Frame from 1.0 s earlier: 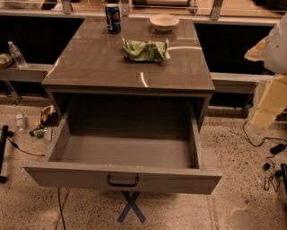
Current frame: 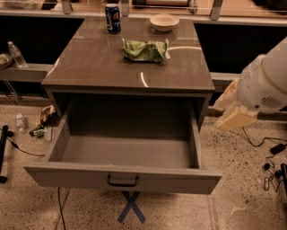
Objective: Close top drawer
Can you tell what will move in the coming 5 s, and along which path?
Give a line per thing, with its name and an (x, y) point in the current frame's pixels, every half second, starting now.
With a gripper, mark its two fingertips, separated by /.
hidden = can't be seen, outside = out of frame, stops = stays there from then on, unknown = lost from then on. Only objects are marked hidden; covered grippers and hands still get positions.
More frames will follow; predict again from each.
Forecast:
gray top drawer: (127, 144) (127, 144) (127, 144) (127, 144) (127, 144) (127, 144) (127, 144) (128, 142) (128, 138) (129, 131) (130, 127)
robot gripper: (214, 107)/(217, 126) (202, 131)/(203, 137) (199, 153)/(200, 159) (194, 159)/(194, 165) (189, 165)/(188, 171) (183, 173)/(182, 179) (176, 180)/(175, 185) (170, 180)/(168, 186) (163, 172)/(162, 177) (162, 162)/(160, 167) (160, 153)/(159, 157)

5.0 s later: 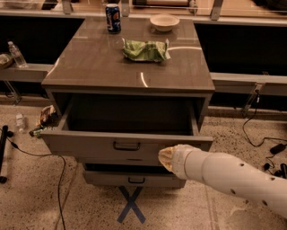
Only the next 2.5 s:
gray top drawer: (130, 127) (130, 123) (130, 121) (131, 116) stops
robot gripper: (160, 153)/(159, 157) (161, 143)/(160, 147) (160, 134)/(159, 139) (160, 127)/(159, 131) (164, 128)/(163, 133) (170, 121)/(169, 126)

